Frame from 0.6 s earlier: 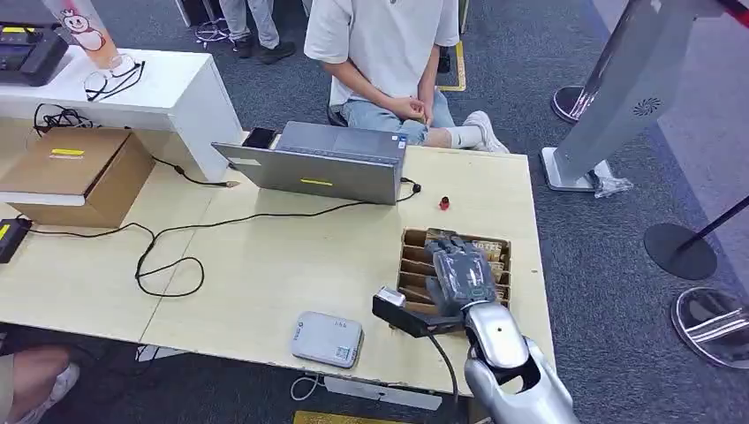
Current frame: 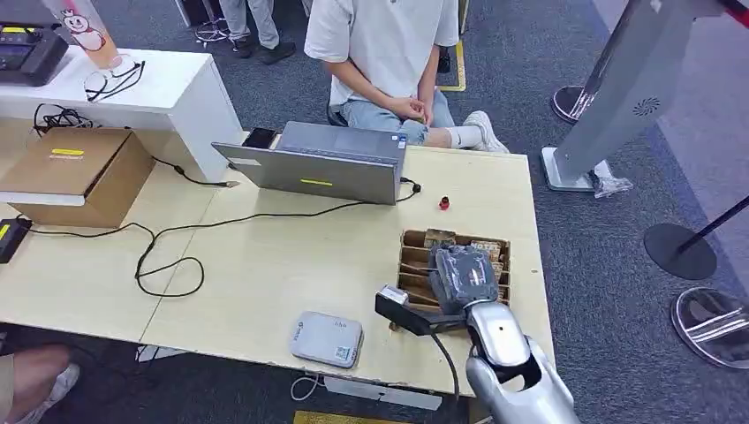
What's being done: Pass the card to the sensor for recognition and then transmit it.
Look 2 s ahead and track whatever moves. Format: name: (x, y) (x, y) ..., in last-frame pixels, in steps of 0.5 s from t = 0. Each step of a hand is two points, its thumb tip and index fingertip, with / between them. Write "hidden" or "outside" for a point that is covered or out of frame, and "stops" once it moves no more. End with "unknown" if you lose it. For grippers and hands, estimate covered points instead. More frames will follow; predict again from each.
thin card: (429, 269) (430, 269) (430, 264) (426, 254) (429, 244)
robot hand: (432, 271)/(435, 254) (432, 270)/(435, 255) (430, 267)/(434, 252) (431, 258)/(433, 245) (436, 248)/(436, 236)
human hand on the left: (424, 105)/(426, 116) (422, 98)/(425, 108) (418, 75)/(422, 85) (417, 63)/(421, 71) (412, 39)/(415, 48)

